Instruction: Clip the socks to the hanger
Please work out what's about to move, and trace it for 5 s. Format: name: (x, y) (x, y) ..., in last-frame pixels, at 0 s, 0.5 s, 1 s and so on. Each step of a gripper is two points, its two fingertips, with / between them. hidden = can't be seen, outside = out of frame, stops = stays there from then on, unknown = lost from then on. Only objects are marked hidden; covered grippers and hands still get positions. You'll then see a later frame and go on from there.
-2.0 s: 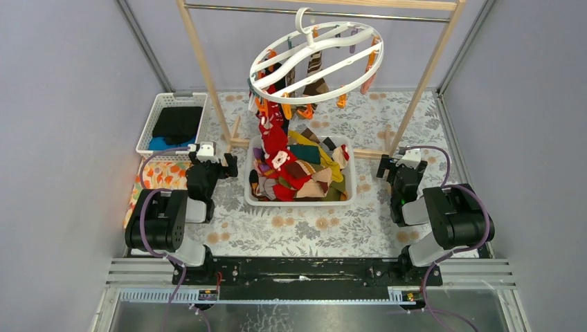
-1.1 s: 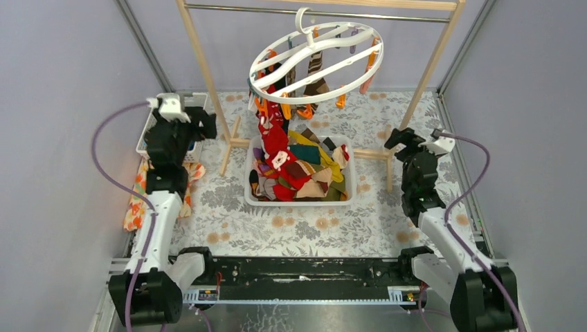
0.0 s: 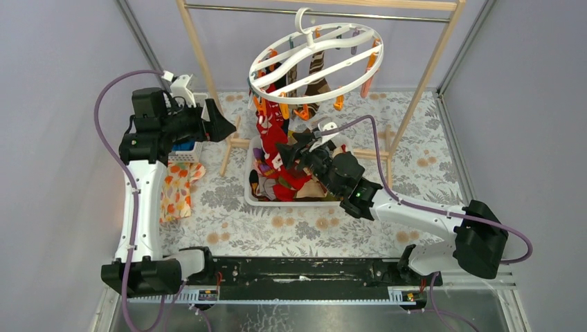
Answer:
white round clip hanger: (316, 62) (316, 62) (316, 62) (316, 62) (311, 68) (304, 69) (304, 66) (305, 63) (305, 60) stops
robot's left gripper: (213, 125)/(235, 127) (215, 125)/(237, 128) (216, 120)/(237, 125) (221, 121)/(240, 127) (229, 117)/(243, 125) (257, 117)/(267, 122) (259, 109)/(268, 111) (263, 109)/(272, 110) (268, 104)/(269, 104) (263, 102)/(265, 102) (263, 102)/(265, 103)
robot's right gripper: (275, 143)/(292, 133) (277, 117)/(290, 111) (277, 116)/(287, 110) (280, 110)/(283, 109) (268, 121)/(271, 119) (261, 125)/(264, 124) (261, 124)/(263, 122) (258, 122)/(261, 121) (250, 142)/(267, 132) (297, 177)/(309, 165) (302, 180)/(304, 177)

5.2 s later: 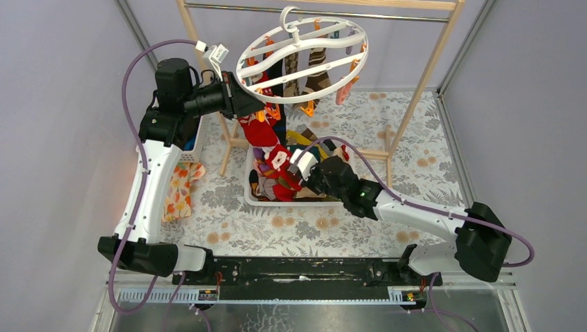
beige striped sock with maroon cuff: (309, 181) (309, 181) (309, 181) (309, 181) (307, 182) (304, 183) (303, 181) (305, 175) (304, 174) (297, 168) (285, 170)
robot's right gripper: (302, 174)/(302, 174) (297, 181)/(304, 168) (295, 177)/(298, 169) (296, 165)/(296, 165) (300, 129)/(300, 129) (291, 143)/(291, 143) (297, 146)/(302, 148) (303, 141)/(315, 144) (312, 150)/(313, 151) (299, 142)/(299, 142) (273, 146)/(273, 146)

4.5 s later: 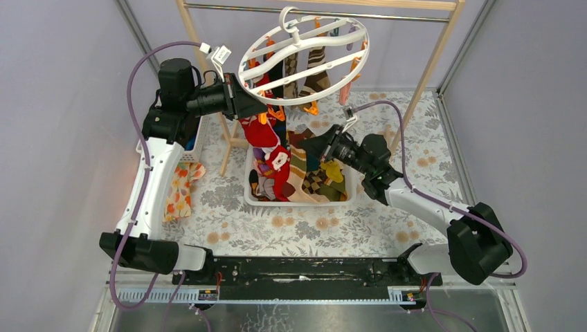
beige striped sock with maroon cuff: (297, 168) (284, 170) (278, 168) (278, 165) (278, 163) (278, 161) (277, 157) (276, 155) stops
robot's right gripper: (297, 143)/(297, 143) (272, 146)/(272, 146) (268, 138)/(268, 138) (271, 133)/(271, 133) (271, 131)/(271, 131) (273, 127)/(273, 127) (273, 122)/(273, 122) (274, 120)/(273, 120) (283, 127)/(280, 124) (294, 138)/(291, 131) (295, 124)/(292, 117)

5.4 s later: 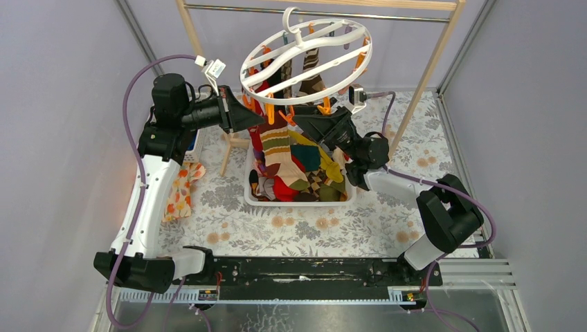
red Santa sock: (279, 163) (279, 163) (281, 166) (285, 171) stops
beige striped sock with maroon cuff: (280, 152) (278, 151) (276, 150) (276, 152) (271, 152) (264, 148) (256, 138) (252, 131) stops
yellow sock with bear motif: (320, 156) (320, 156) (320, 156) (320, 156) hidden hidden (320, 156) (320, 156) (322, 157) (323, 165) (322, 172)
dark teal sock: (305, 157) (305, 157) (305, 157) (305, 157) (305, 157) (305, 157) (305, 157) (305, 157) (306, 159) (306, 174) (305, 186)
robot's left gripper: (265, 118)/(265, 119) (264, 117)/(264, 118) (252, 111)/(262, 113) (250, 114)/(261, 117) (257, 110)/(266, 110) (260, 106)/(261, 106) (244, 91)/(247, 92) (248, 99)/(250, 99) stops
robot's right gripper: (293, 116)/(288, 107) (287, 120)/(284, 115) (281, 120)/(281, 118) (263, 120)/(266, 118) (256, 120)/(258, 118) (248, 128)/(264, 119) (306, 131)/(324, 131) (313, 152)/(322, 152) (314, 144)/(314, 144) (314, 172)/(327, 169) (299, 148)/(316, 144)

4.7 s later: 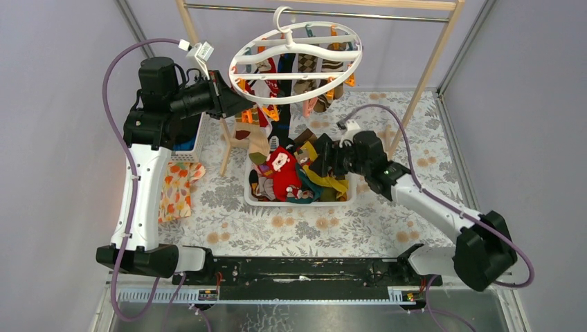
yellow sock with bear motif: (322, 175) (322, 170) (322, 169) (322, 169) (324, 169) (323, 169) (318, 168) (299, 167) (281, 166) (275, 163) (274, 161)
robot's left gripper: (249, 103)/(251, 103) (249, 103)/(251, 103) (249, 103)/(251, 103) (249, 104)/(251, 104) (250, 104)/(252, 105) (250, 105)/(252, 105) (250, 105)/(252, 105) (260, 107)/(261, 107) stops
robot's right gripper: (309, 166)/(326, 163) (302, 153)/(318, 149) (310, 160)/(325, 155) (309, 147)/(326, 141) (300, 148)/(315, 144) (297, 145)/(305, 143) (296, 144)/(296, 144) (293, 138)/(293, 138) (266, 146)/(266, 146) (262, 141)/(262, 141) (265, 137)/(265, 137)

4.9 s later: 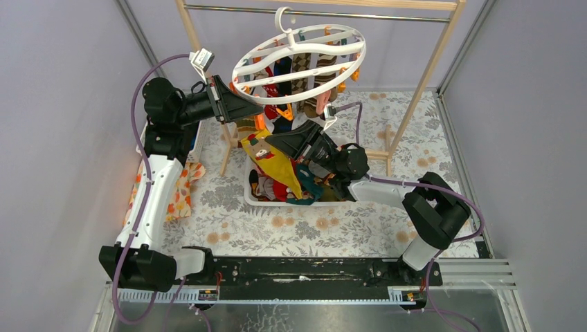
beige striped sock with maroon cuff: (251, 133) (251, 133) (251, 133) (251, 133) (251, 133) (251, 132) (250, 130) (249, 127) (247, 124) (245, 123) (243, 122)
yellow sock with bear motif: (274, 161) (274, 160) (274, 159) (274, 158) (272, 155) (269, 151) (267, 150) (267, 149) (268, 150) (267, 149) (264, 146)
robot's left gripper: (264, 108)/(264, 107) (264, 107)/(264, 107) (264, 108)/(264, 107) (264, 108)/(264, 107) (264, 107)/(264, 107) (264, 107)/(264, 107) (263, 110)/(264, 109) (258, 124)/(261, 125) (257, 123)/(258, 123) (255, 122)/(257, 123) (249, 116)/(254, 118)
robot's right gripper: (265, 137)/(265, 137) (266, 135)/(266, 135) (271, 134)/(271, 134) (270, 134)/(270, 134) (268, 129)/(268, 129) (264, 123)/(264, 123) (265, 122)/(264, 121) (275, 131)/(273, 128) (295, 121)/(292, 113) (285, 114)/(279, 106) (284, 114)/(283, 112)

